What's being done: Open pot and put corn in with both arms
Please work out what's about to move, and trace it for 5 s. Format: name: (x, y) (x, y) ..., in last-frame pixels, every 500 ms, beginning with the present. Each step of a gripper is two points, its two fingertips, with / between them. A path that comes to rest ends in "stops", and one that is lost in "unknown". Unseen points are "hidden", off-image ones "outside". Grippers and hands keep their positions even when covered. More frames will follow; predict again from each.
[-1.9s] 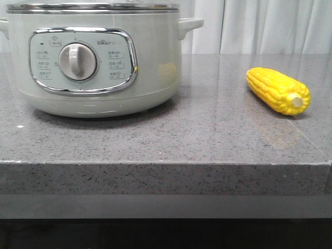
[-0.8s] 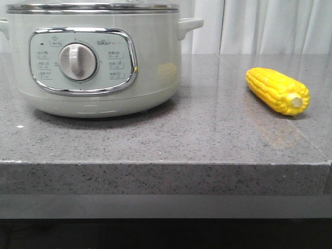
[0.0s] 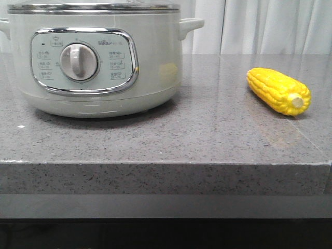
yellow corn cob: (279, 91) (279, 91) (279, 91) (279, 91) (279, 91) (279, 91) (279, 91) (279, 91) (278, 90) (276, 87) (275, 85)
robot's right gripper: outside outside outside outside outside outside outside outside (295, 45)/(327, 51) (259, 76)/(285, 80) (258, 38)/(277, 42)

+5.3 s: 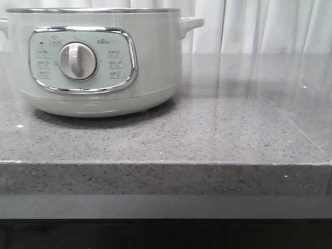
robot's right gripper: outside outside/(136, 4) outside/(139, 5) outside outside outside outside stops

